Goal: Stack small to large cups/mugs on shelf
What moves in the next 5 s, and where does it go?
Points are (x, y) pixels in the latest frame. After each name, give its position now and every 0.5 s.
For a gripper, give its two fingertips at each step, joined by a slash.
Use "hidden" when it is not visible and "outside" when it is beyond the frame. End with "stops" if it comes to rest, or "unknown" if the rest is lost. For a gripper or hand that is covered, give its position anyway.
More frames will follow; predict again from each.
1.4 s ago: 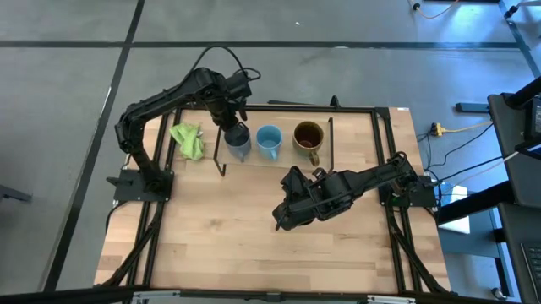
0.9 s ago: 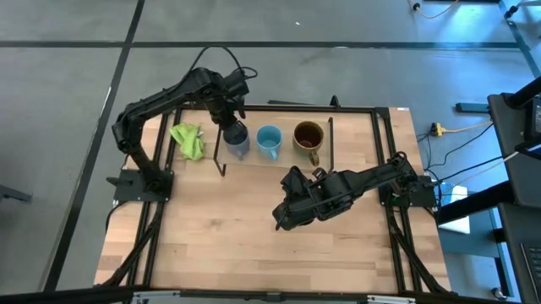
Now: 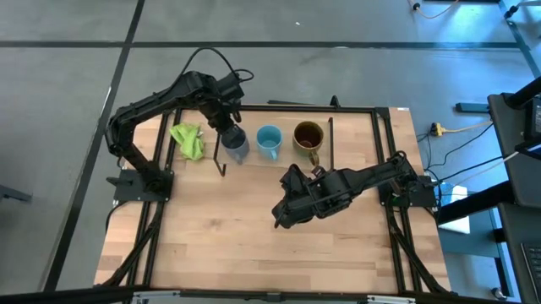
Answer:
robot's left gripper: (229, 132)/(229, 133) (229, 133)/(229, 133) (231, 132)/(232, 134) (229, 127)/(231, 129) (219, 115)/(220, 119) (224, 178)/(223, 181) (211, 204)/(209, 208) (192, 201)/(189, 204) (196, 201)/(194, 205) (201, 196)/(198, 199) (196, 204)/(193, 207)
robot's right gripper: (287, 196)/(293, 190) (287, 196)/(293, 190) (287, 196)/(293, 190) (287, 196)/(293, 190) (296, 157)/(302, 149) (341, 164)/(347, 157) (357, 172)/(360, 167) (354, 179)/(355, 175) (354, 183)/(355, 180) (418, 246)/(411, 230) (337, 235)/(328, 227)

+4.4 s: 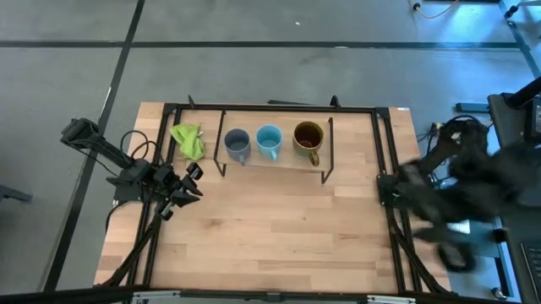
robot's left gripper: (201, 195)/(199, 199) (197, 203)/(194, 206) (196, 205)/(192, 208) (209, 194)/(207, 197) (217, 201)/(215, 204) (212, 209)/(211, 212) stops
robot's right gripper: (386, 228)/(381, 214) (369, 250)/(358, 243) (358, 195)/(353, 187) (348, 184)/(346, 178) (343, 188)/(342, 182) stops

